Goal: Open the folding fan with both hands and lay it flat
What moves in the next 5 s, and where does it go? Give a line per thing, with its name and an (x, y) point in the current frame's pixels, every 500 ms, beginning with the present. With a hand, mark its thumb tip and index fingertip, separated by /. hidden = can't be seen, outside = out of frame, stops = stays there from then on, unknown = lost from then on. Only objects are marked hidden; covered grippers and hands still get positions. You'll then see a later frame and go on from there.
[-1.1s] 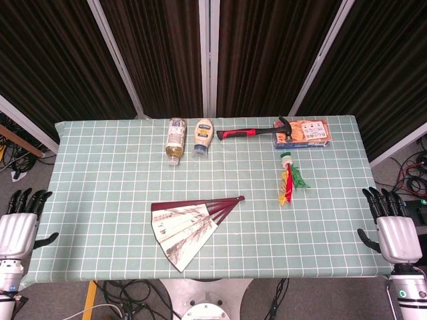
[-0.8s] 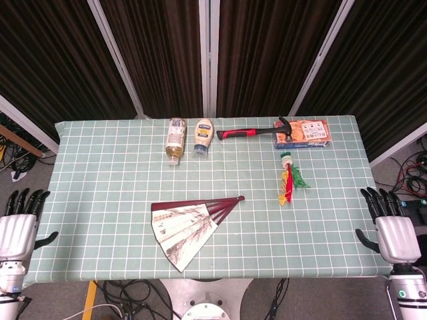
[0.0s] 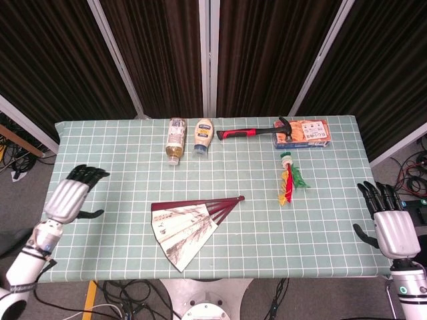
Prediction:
folding paper fan with maroon ribs: (187, 225) (187, 225) (187, 225) (187, 225) (187, 226) (187, 228) (187, 232) (183, 225) (179, 206) (185, 185) (191, 188)
left robot hand: (103, 211)/(109, 174) (162, 198)/(172, 176) (180, 206)/(191, 187) (185, 209)/(195, 193) (189, 212)/(197, 198) (191, 213)/(197, 203) (189, 214)/(194, 205) (186, 207)/(189, 199) (180, 195)/(179, 188) (174, 187)/(169, 180) (177, 188)/(171, 181)
right robot hand: (354, 225)/(358, 184) (354, 222)/(357, 182) (358, 223)/(362, 182) (360, 224)/(365, 182) (362, 224)/(367, 183) (364, 225)/(370, 183) (363, 224)/(370, 183) (351, 225)/(354, 186) (319, 223)/(314, 191) (282, 215)/(271, 190) (258, 198)/(248, 174)

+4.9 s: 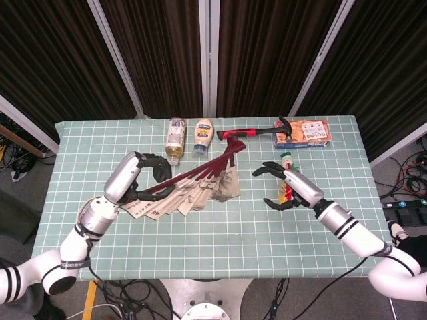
folding paper fan with maroon ribs: (189, 187) (197, 191) (195, 188) (201, 183) (203, 177) (201, 179) (199, 193) (196, 199) (201, 205) (205, 205) (205, 205)
left robot hand: (175, 187)/(169, 179) (182, 192)/(177, 185) (177, 191)/(172, 185) (165, 192)/(161, 187) (156, 194)/(157, 186) (154, 200)/(163, 186) (157, 213)/(169, 195) (160, 229)/(180, 194) (170, 236)/(186, 194) (152, 224)/(160, 181) (73, 205)/(64, 166)
right robot hand: (264, 199)/(253, 175) (241, 195)/(236, 171) (237, 185)/(236, 172) (254, 171)/(244, 164) (273, 168)/(265, 160) (277, 176)/(270, 164) (279, 193)/(271, 175) (287, 201)/(273, 175) (303, 206)/(288, 167) (321, 210)/(312, 169) (349, 216)/(352, 177)

